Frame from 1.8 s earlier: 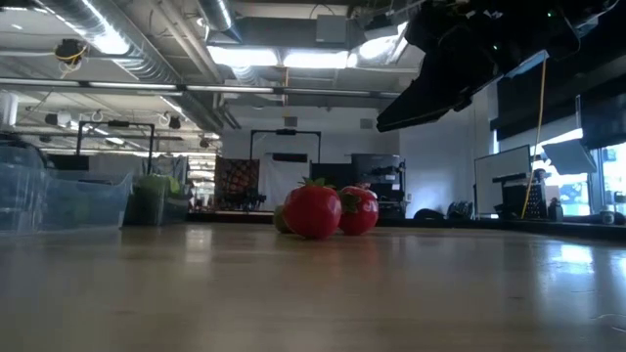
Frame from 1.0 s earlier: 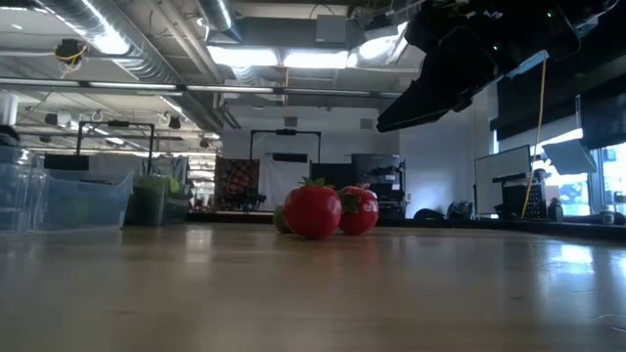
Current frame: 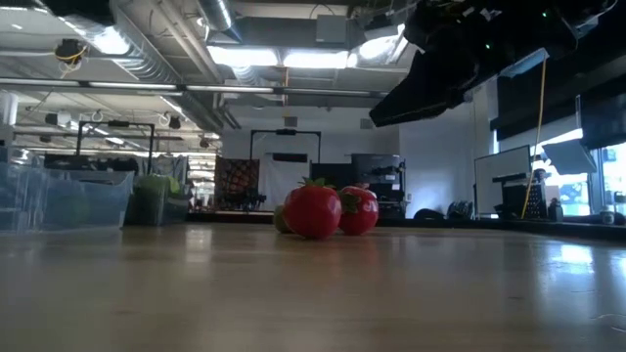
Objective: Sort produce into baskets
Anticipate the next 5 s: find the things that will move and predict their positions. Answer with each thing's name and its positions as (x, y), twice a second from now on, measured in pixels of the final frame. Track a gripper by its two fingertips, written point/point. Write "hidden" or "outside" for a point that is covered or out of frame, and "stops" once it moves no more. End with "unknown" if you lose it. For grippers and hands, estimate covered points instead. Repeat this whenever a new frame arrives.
green lime: hidden hidden hidden hidden hidden hidden (333, 165) (322, 135) (306, 84) (300, 61) (297, 45)
robot's left gripper: (110, 21)/outside (163, 24)/outside (184, 30)/outside (186, 33)/outside (186, 33)/(169, 0) (189, 28)/outside (199, 31)/(190, 4) (223, 34)/(218, 19) (282, 35)/(277, 42) (309, 40)/(307, 55) (314, 35)/(314, 42)
robot's right gripper: (374, 116)/(376, 124) (363, 118)/(373, 133) (365, 139)/(386, 153) (345, 161)/(368, 174) (343, 205)/(366, 209) (349, 218)/(362, 219) (342, 196)/(349, 197) (321, 117)/(323, 124) (310, 80)/(309, 92) (308, 42)/(303, 60) (305, 33)/(299, 52)

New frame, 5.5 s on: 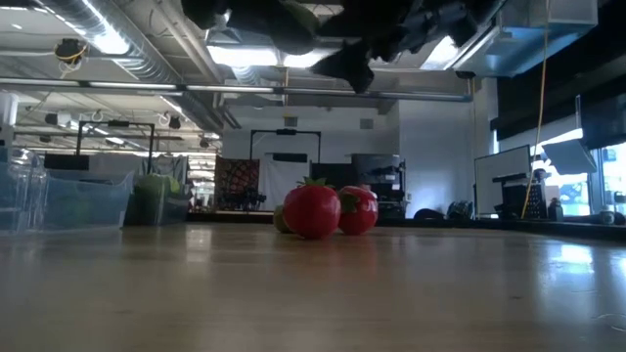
green lime: (294, 28) (245, 59) (136, 67) (70, 84) (27, 140) (27, 164) (25, 164) (15, 185) (21, 204) (27, 207) (29, 207)
clear plastic bin: (20, 192) (20, 192) (20, 192) (20, 192) (20, 192) (20, 192) (20, 192) (20, 192) (30, 192) stops
robot's left gripper: (310, 29)/(310, 36) (259, 60)/(258, 62) (151, 85)/(147, 77) (84, 99)/(81, 98) (37, 150)/(34, 155) (38, 178)/(35, 183) (39, 178)/(31, 183) (45, 177)/(36, 183) (64, 177)/(59, 178) (103, 143)/(100, 137) (197, 128)/(208, 118)
robot's right gripper: (321, 36)/(312, 69) (380, 125)/(384, 136) (417, 171)/(422, 173) (428, 200)/(434, 200) (433, 212)/(440, 211) (432, 211)/(438, 210) (426, 208)/(434, 208) (425, 207)/(432, 207) (424, 206)/(431, 207) (416, 202)/(425, 203) (414, 200)/(422, 202)

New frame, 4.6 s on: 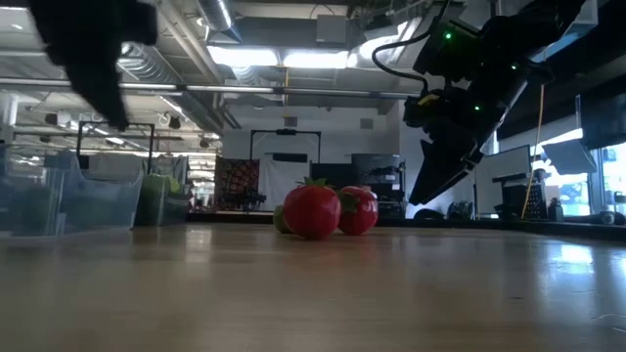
green lime: (288, 218) (288, 218) (288, 218) (288, 218) (287, 216) (287, 213) (277, 181) (212, 143) (116, 146) (55, 178) (35, 198)
robot's left gripper: (124, 132)/(125, 123) (212, 133)/(223, 126) (257, 169)/(281, 162) (271, 201)/(299, 195) (273, 220)/(300, 216) (281, 224)/(293, 224) (277, 193)/(286, 191) (206, 149)/(211, 143) (87, 147)/(88, 139) (39, 181)/(35, 178) (33, 202)/(30, 205)

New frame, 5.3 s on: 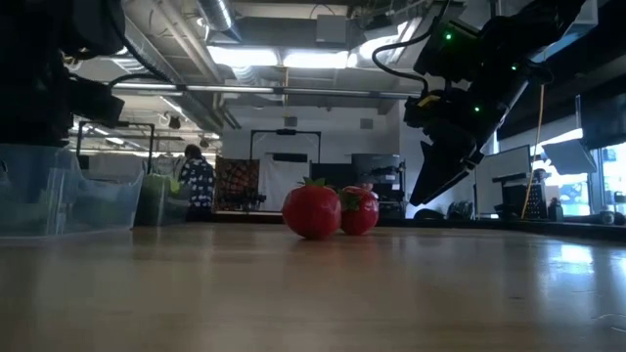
green lime: hidden hidden hidden hidden hidden hidden hidden hidden hidden (324, 218) (320, 205)
red tomato: (312, 210) (312, 210) (312, 210) (312, 210) (312, 210) (312, 210) (312, 210) (306, 210) (296, 209) (286, 209) (271, 209)
robot's left gripper: (35, 200)/(28, 202) (80, 169)/(74, 163) (170, 140)/(175, 123) (227, 127)/(236, 107) (268, 158)/(284, 142) (304, 141)/(322, 125) (311, 143)/(331, 129) (311, 177)/(332, 168) (312, 213)/(333, 209) (317, 232)/(335, 232) (320, 221)/(334, 220)
robot's right gripper: (414, 201)/(423, 202) (413, 200)/(422, 201) (413, 200)/(422, 201) (413, 200)/(422, 201) (406, 195)/(416, 197) (407, 196)/(417, 198) (408, 197)/(417, 199) (425, 215)/(434, 215) stops

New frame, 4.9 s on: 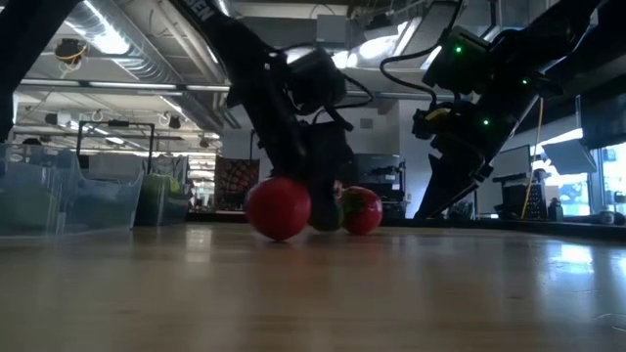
green lime: (326, 215) (298, 162) (227, 96) (148, 58) (94, 123) (62, 171) (47, 198) (42, 205) stops
red tomato: (278, 208) (246, 210) (247, 209) (247, 210) (250, 209) (244, 210) stops
robot's left gripper: (321, 227)/(335, 227) (295, 178)/(307, 174) (227, 115)/(234, 104) (151, 64)/(151, 47) (88, 140)/(85, 135) (66, 189)/(61, 191) (57, 188)/(47, 189) (125, 124)/(113, 99) (197, 82)/(178, 53) (225, 72)/(213, 34) (268, 37)/outside

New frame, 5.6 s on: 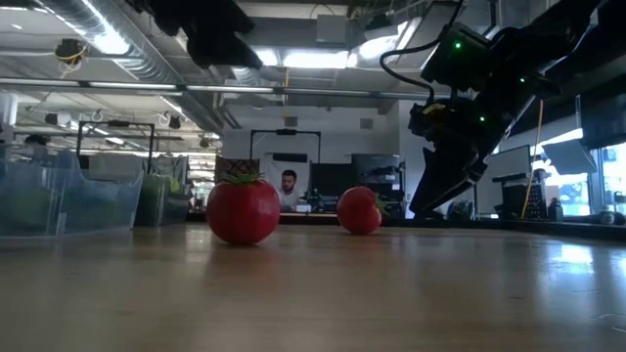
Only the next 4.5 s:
red tomato: (243, 210) (246, 210) (248, 210) (246, 210) (246, 209) (180, 161) (113, 123) hidden hidden hidden
robot's left gripper: (263, 63)/(253, 29) (265, 153)/(260, 145) (258, 198)/(247, 196) (252, 204)/(240, 202) (249, 203)/(240, 201) (200, 158)/(188, 142) (80, 96)/(54, 51) outside outside outside

